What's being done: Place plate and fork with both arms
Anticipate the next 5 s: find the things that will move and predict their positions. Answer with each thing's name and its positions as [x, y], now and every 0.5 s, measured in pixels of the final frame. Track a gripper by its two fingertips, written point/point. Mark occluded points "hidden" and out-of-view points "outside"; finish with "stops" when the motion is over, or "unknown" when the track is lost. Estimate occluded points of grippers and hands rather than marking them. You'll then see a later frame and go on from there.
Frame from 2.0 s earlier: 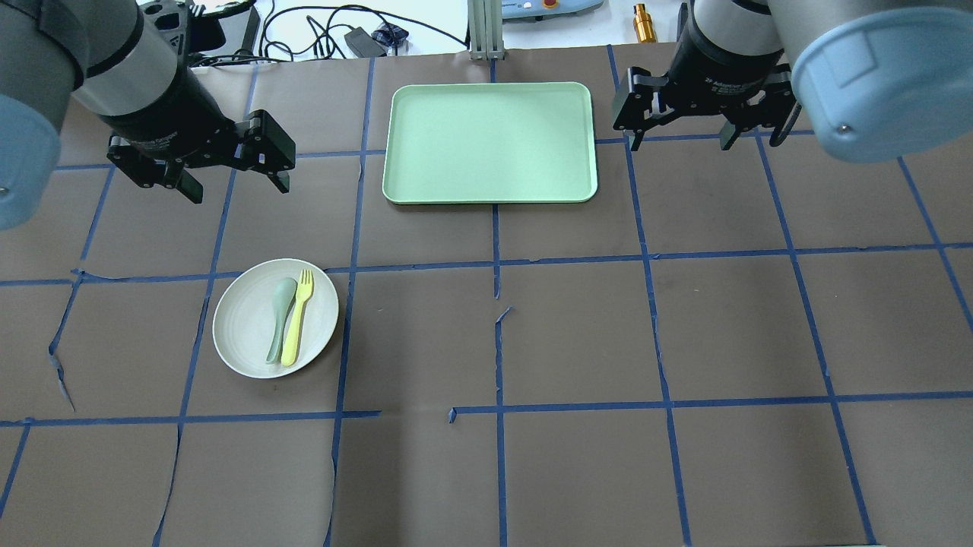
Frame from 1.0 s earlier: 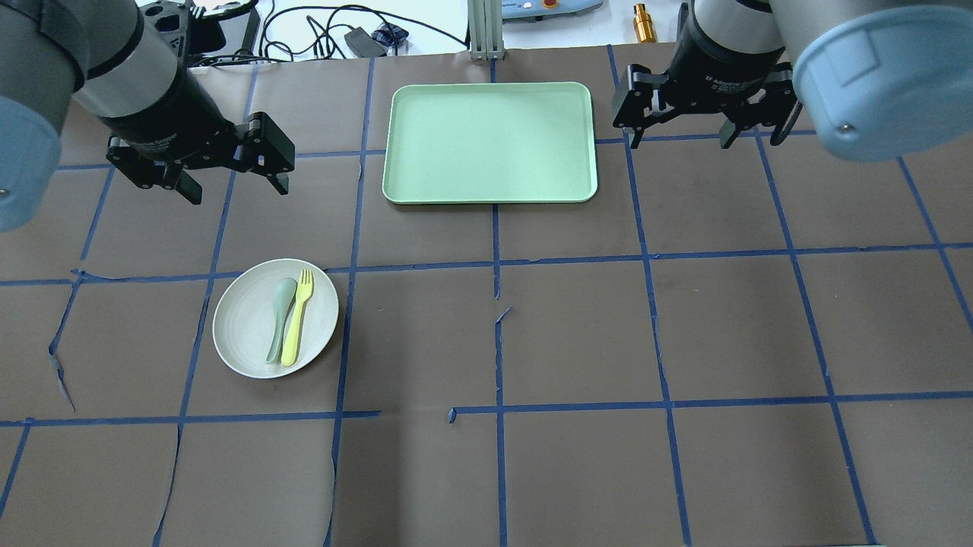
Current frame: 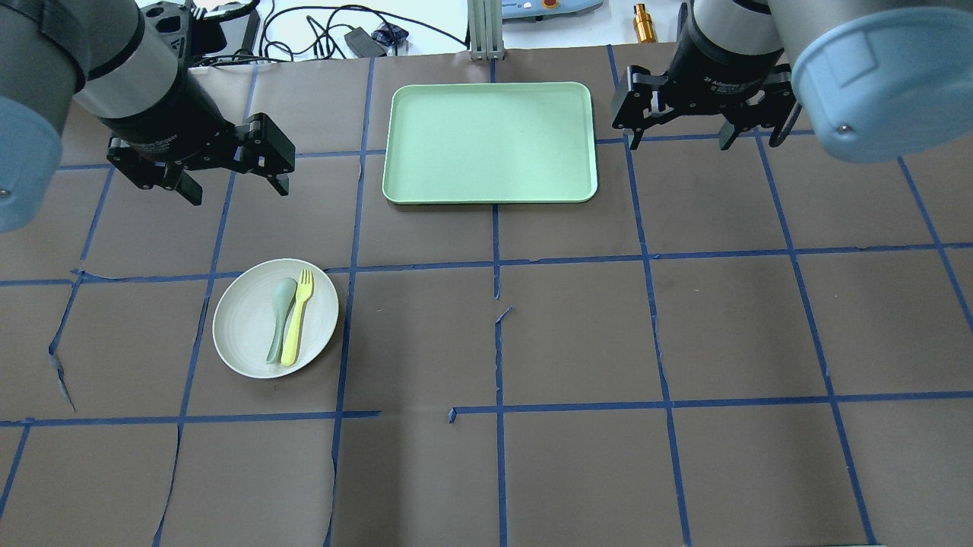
white plate: [275, 318] [275, 318] [275, 318] [275, 318] [275, 318] [275, 318] [275, 297] [294, 252] [358, 212] [427, 173] [486, 140]
yellow fork: [298, 316] [298, 316] [298, 316] [298, 316] [298, 316] [298, 316] [297, 301] [317, 257] [379, 217] [445, 177] [502, 143]
pale green spoon: [281, 318] [281, 318] [281, 318] [281, 318] [281, 318] [281, 318] [280, 298] [300, 255] [363, 217] [430, 179] [487, 147]
robot's left gripper: [202, 197]/[282, 187] [207, 204]/[285, 196] [182, 255]/[245, 252] [191, 303]/[244, 298] [198, 325]/[239, 320] [217, 332]/[221, 331] [213, 304]/[215, 304] [246, 243]/[248, 242] [324, 173]/[326, 173] [404, 142]/[406, 142] [429, 147]/[431, 146]

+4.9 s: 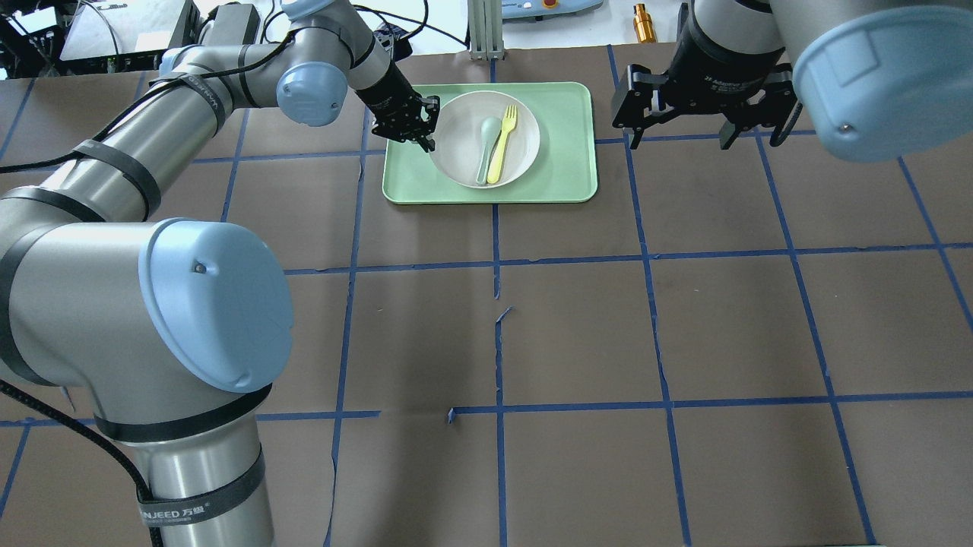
robot's left gripper: [428, 146]/[430, 146] [434, 145]/[436, 144] [435, 144]/[439, 143] [400, 139]/[435, 128] [308, 160]/[366, 152] [248, 176]/[321, 169] [232, 179]/[311, 169] [232, 181]/[312, 172] [233, 187]/[312, 178] [237, 195]/[315, 187] [238, 198]/[316, 190]
robot's right gripper: [637, 141]/[720, 142] [638, 141]/[720, 142] [637, 141]/[720, 142] [637, 141]/[720, 142] [637, 141]/[720, 142] [637, 142]/[720, 144] [636, 145]/[718, 146] [614, 131]/[689, 133] [539, 109]/[599, 108] [494, 121]/[544, 120] [494, 127]/[530, 131]

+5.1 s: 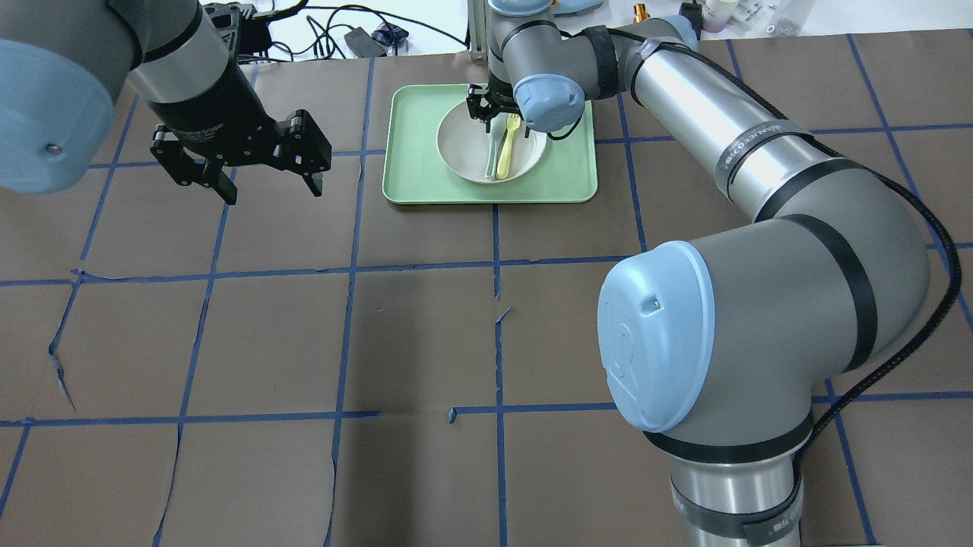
yellow fork: [508, 143] [508, 143] [508, 143] [508, 143] [508, 143] [509, 144] [509, 144] [511, 144] [513, 144] [515, 134] [546, 127]
robot's right gripper: [495, 127]/[529, 132] [501, 132]/[526, 137] [505, 136]/[527, 141] [510, 140]/[523, 142] [509, 134]/[522, 137] [510, 141]/[523, 143] [510, 141]/[523, 143] [509, 143]/[524, 145] [513, 145]/[522, 146] [518, 133]/[523, 134] [550, 121]/[554, 121]

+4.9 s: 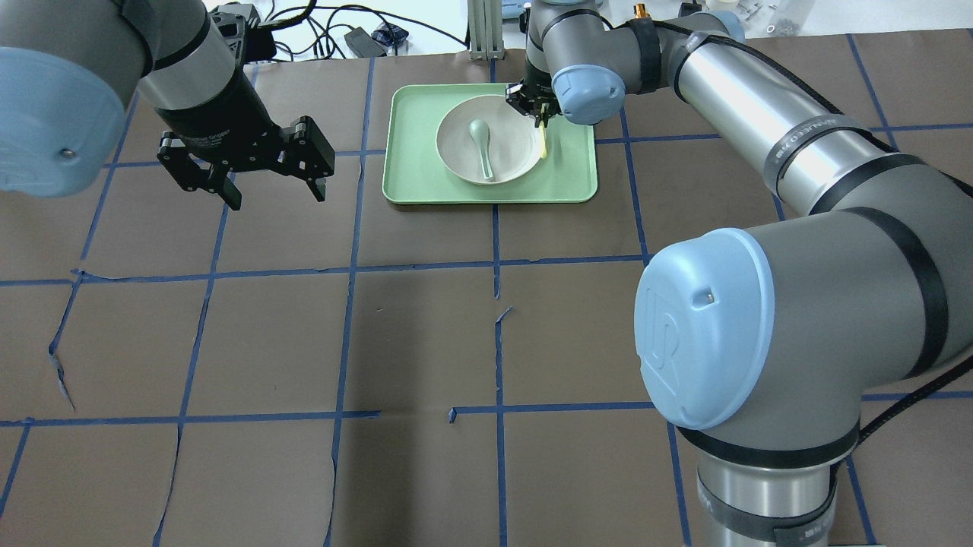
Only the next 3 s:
yellow fork: [543, 125] [565, 140] [562, 146] [556, 152] stops
robot's right gripper: [543, 122]/[548, 122] [567, 141]/[572, 140] [558, 146]/[582, 144] [555, 140]/[604, 134] [624, 129]/[687, 123] [672, 159]/[750, 153] [677, 167]/[759, 161]

